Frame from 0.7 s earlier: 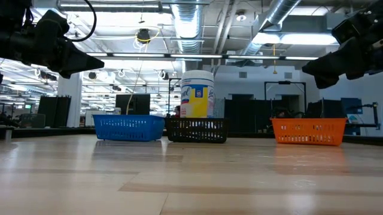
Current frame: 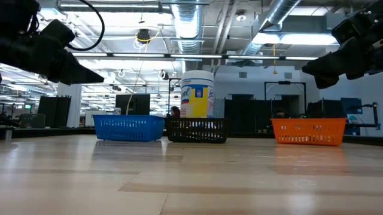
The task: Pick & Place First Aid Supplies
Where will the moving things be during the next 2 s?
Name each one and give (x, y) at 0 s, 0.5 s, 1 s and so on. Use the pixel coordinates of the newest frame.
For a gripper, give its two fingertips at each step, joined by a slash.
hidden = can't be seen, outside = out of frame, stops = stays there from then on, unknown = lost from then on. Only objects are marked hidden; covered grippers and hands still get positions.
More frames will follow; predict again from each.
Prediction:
robot's left gripper: (104, 80)/(104, 80) (103, 94)/(102, 94) (101, 99)/(101, 99) stops

